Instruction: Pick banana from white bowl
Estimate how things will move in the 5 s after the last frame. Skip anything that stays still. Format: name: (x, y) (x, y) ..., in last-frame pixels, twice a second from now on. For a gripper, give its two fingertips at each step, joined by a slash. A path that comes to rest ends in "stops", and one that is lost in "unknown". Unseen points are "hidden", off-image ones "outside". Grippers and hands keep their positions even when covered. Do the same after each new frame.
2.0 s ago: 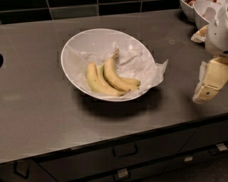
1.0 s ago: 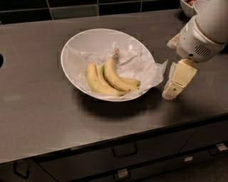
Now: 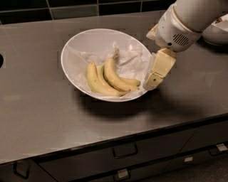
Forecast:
robot gripper with cream fingers: (147, 87)/(148, 36) (137, 86)/(142, 37) (127, 84)/(136, 37) (116, 83)/(130, 41) (111, 83)/(128, 43) (108, 83)/(126, 47) (106, 81)/(124, 51) (104, 80)/(117, 55) (102, 81)/(114, 59) (103, 79)/(115, 59) (105, 78)/(117, 60)

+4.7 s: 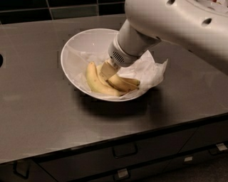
yellow banana with frayed stem: (115, 75) (115, 75) (115, 75) (115, 75) (115, 76) (115, 76) (115, 75) (115, 73) (116, 69) (118, 65) (120, 57)
robot gripper with cream fingers: (103, 79)/(115, 60) (106, 78)/(118, 60) (107, 79)/(119, 62) (106, 81)/(119, 65) (106, 84)/(119, 68) (107, 84)/(119, 70) (108, 85)/(118, 72) (109, 82)/(118, 71) (113, 78)/(119, 66) (116, 74)/(121, 60) (119, 68)/(124, 52)

